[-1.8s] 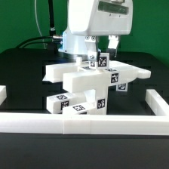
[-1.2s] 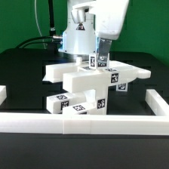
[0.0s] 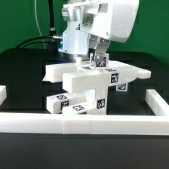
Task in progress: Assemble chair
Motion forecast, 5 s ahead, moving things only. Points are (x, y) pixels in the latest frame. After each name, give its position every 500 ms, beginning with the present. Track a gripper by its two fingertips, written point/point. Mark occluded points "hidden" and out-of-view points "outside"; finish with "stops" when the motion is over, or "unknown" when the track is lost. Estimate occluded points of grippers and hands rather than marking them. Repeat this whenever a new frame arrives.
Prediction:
white tagged cube nut: (99, 61) (97, 62) (95, 62) (95, 62) (83, 62) (79, 62) (77, 62) (73, 62) (72, 63) stops
white chair assembly: (92, 84) (93, 85) (95, 86) (94, 85) (88, 84) (85, 84) (84, 84) (80, 84) stops
gripper: (96, 60)/(92, 58) (92, 60)/(94, 59) (88, 59)/(96, 59) (86, 58)/(99, 60) (78, 59)/(92, 59) (78, 58)/(90, 60) (77, 59)/(85, 61) (76, 60)/(79, 61) (77, 60)/(75, 61) (75, 60)/(80, 61) (65, 60)/(87, 61)

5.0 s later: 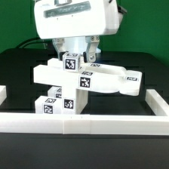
white tagged cube nut: (72, 63) (72, 63) (72, 63) (72, 63) (72, 63) (72, 63) (72, 63) (72, 63) (66, 63) (64, 63) (61, 63)
white chair assembly: (79, 84) (79, 84) (79, 84) (79, 84) (79, 84) (79, 84) (79, 84) (78, 85) (74, 85) (73, 85) (72, 85)
gripper: (65, 60)/(87, 61) (59, 61)/(88, 60) (58, 61)/(91, 59) (56, 62)/(87, 59) (52, 65)/(77, 61) (58, 64)/(76, 60) (58, 64)/(70, 60) (59, 63)/(66, 61) (54, 63)/(66, 62) (53, 63)/(67, 63) (57, 62)/(70, 63)

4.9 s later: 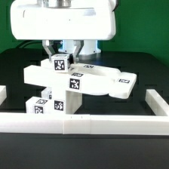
gripper: (57, 62)/(70, 63) (59, 62)/(71, 63) (64, 63)/(70, 64) (68, 63)/(71, 64) (74, 63)/(69, 65) (76, 61)/(71, 63) (69, 62)/(76, 62) (61, 60)/(83, 60) (55, 61)/(85, 60) (44, 63)/(77, 62) (47, 62)/(77, 60)

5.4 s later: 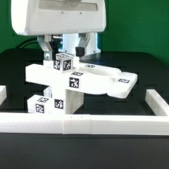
white tagged cube nut: (62, 63) (62, 63) (62, 63) (61, 63) (61, 63) (60, 63) (61, 63) (63, 64) (64, 64) (65, 65) (66, 65)
white chair assembly: (73, 84) (73, 84) (73, 84) (72, 84) (72, 84) (72, 84) (75, 85) (76, 85) (77, 86) stops
gripper: (53, 59)/(77, 56) (57, 62)/(74, 58) (54, 62)/(66, 60) (54, 62)/(64, 60) (51, 61)/(65, 61) (51, 61)/(66, 61) (56, 61)/(68, 62) (60, 61)/(68, 62) (64, 63)/(65, 64) (68, 62)/(68, 65) (65, 63)/(77, 66)

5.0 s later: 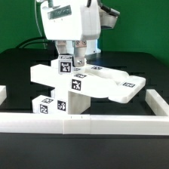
white tagged cube nut: (66, 65) (66, 65) (66, 65) (67, 65) (69, 65) (69, 65) stops
white chair assembly: (78, 86) (78, 86) (78, 86) (79, 86) (79, 86) (80, 86) (81, 86) (83, 86) stops
gripper: (65, 63)/(77, 66) (59, 62)/(86, 64) (54, 63)/(87, 63) (51, 64)/(84, 63) (60, 64)/(75, 63) (63, 64)/(77, 64) (64, 64)/(76, 64) (67, 64)/(74, 65) (71, 64)/(73, 65) (73, 64)/(71, 66) (71, 64)/(76, 65)

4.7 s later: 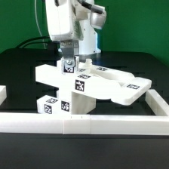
white tagged cube nut: (70, 65) (70, 65) (70, 65) (70, 65) (70, 65) (72, 65) (73, 66) (75, 66) (76, 66) stops
white chair assembly: (83, 87) (83, 87) (83, 87) (83, 87) (84, 87) (88, 88) (92, 90) (93, 91) (92, 92) stops
gripper: (74, 64)/(71, 66) (69, 62)/(82, 64) (59, 63)/(86, 64) (55, 64)/(88, 64) (64, 64)/(79, 64) (65, 64)/(78, 64) (66, 64)/(77, 64) (71, 63)/(76, 63) (76, 61)/(88, 60) (86, 53)/(100, 51) (115, 49)/(133, 47)

